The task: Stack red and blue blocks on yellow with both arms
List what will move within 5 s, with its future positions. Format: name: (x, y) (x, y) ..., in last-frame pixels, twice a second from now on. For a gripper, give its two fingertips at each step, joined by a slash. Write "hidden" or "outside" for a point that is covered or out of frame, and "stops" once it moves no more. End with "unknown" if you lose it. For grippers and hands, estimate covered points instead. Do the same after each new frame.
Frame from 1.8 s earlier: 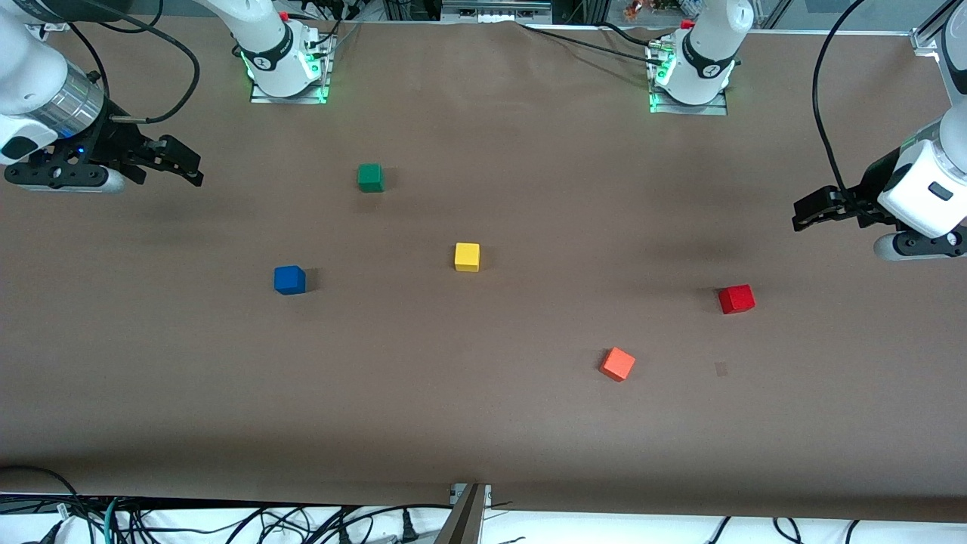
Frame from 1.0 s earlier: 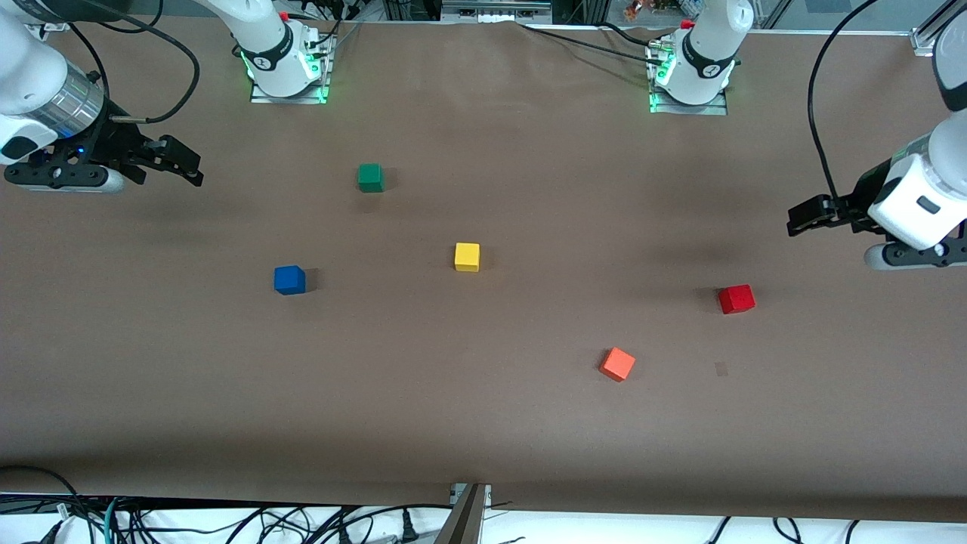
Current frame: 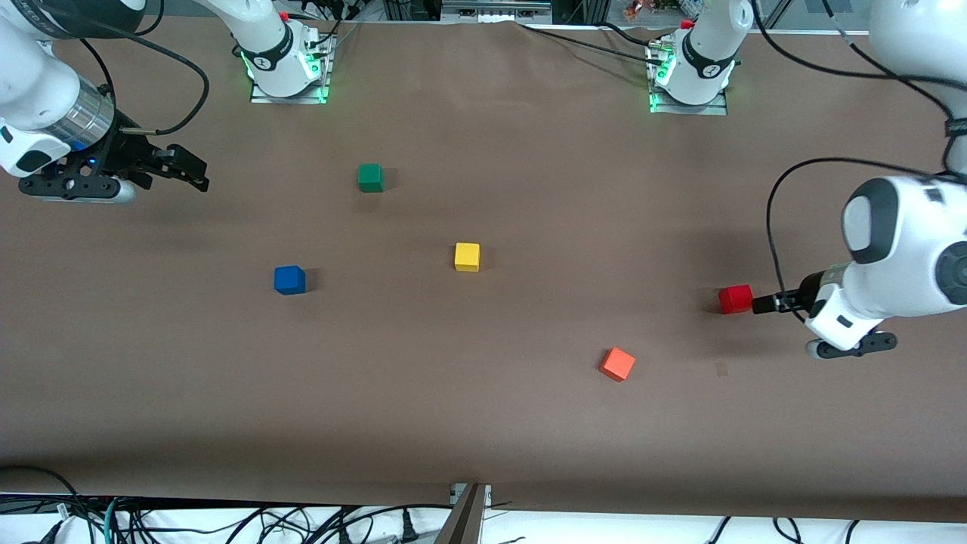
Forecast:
red block: (736, 299) (736, 299) (736, 299) (736, 299) (717, 302) hidden hidden hidden hidden (468, 248) (468, 249)
robot's left gripper: (755, 307)/(799, 301) (729, 309)/(768, 303) (722, 306)/(760, 299) (730, 306)/(753, 302) (719, 310)/(743, 308) (612, 290)/(638, 287) (515, 256)/(541, 257) (474, 245)/(500, 246) (459, 253)/(484, 254) stops

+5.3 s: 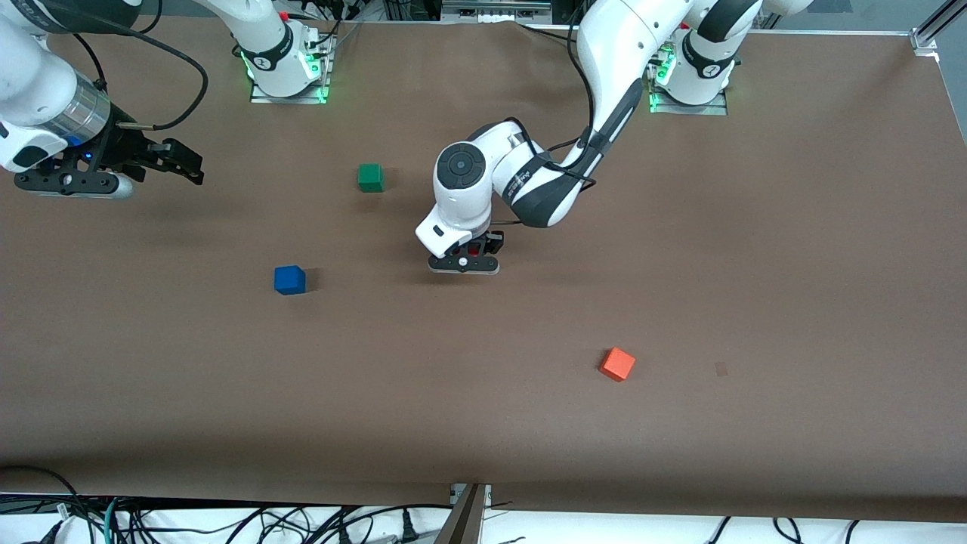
robot's left gripper: (454, 253)/(478, 254) (453, 252)/(477, 253) (442, 254)/(483, 255) (473, 280)/(519, 278) (580, 301)/(634, 299) (722, 297)/(782, 294) (777, 284)/(837, 275) (806, 242)/(868, 233) (794, 213)/(854, 206) stops
robot's right gripper: (146, 178)/(199, 180) (146, 178)/(199, 181) (149, 174)/(199, 177) (141, 183)/(194, 187) (166, 208)/(220, 209) (210, 261)/(257, 263) (246, 284)/(288, 285) (254, 288)/(296, 285) (267, 290)/(307, 286) (276, 289)/(307, 286) (279, 289)/(302, 287)

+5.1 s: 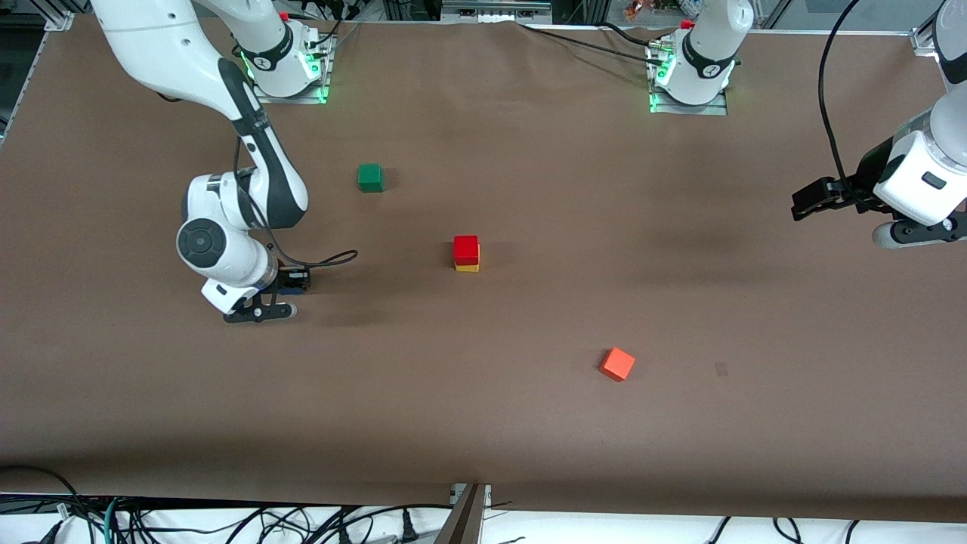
blue block: (290, 280) (309, 270) (408, 244) (470, 232) (469, 234) stops
robot's right gripper: (279, 288)/(302, 286) (293, 280)/(319, 279) (400, 250)/(425, 253) (461, 234)/(486, 237) (452, 243)/(476, 245) (450, 245)/(474, 247) (452, 247)/(476, 249) (452, 247)/(476, 249) (452, 247)/(476, 249) (445, 246)/(484, 249) (436, 255)/(478, 260)

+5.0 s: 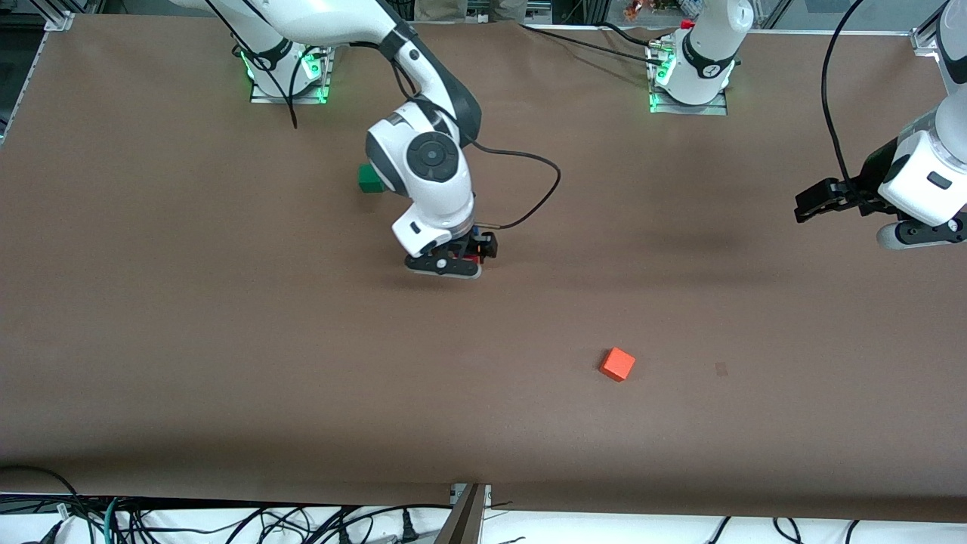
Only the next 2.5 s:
robot's right gripper: (437, 254)/(480, 259) (377, 276)/(421, 287) (329, 238)/(379, 247) (216, 168)/(271, 172) (123, 170)/(180, 171) (115, 172)/(176, 170)

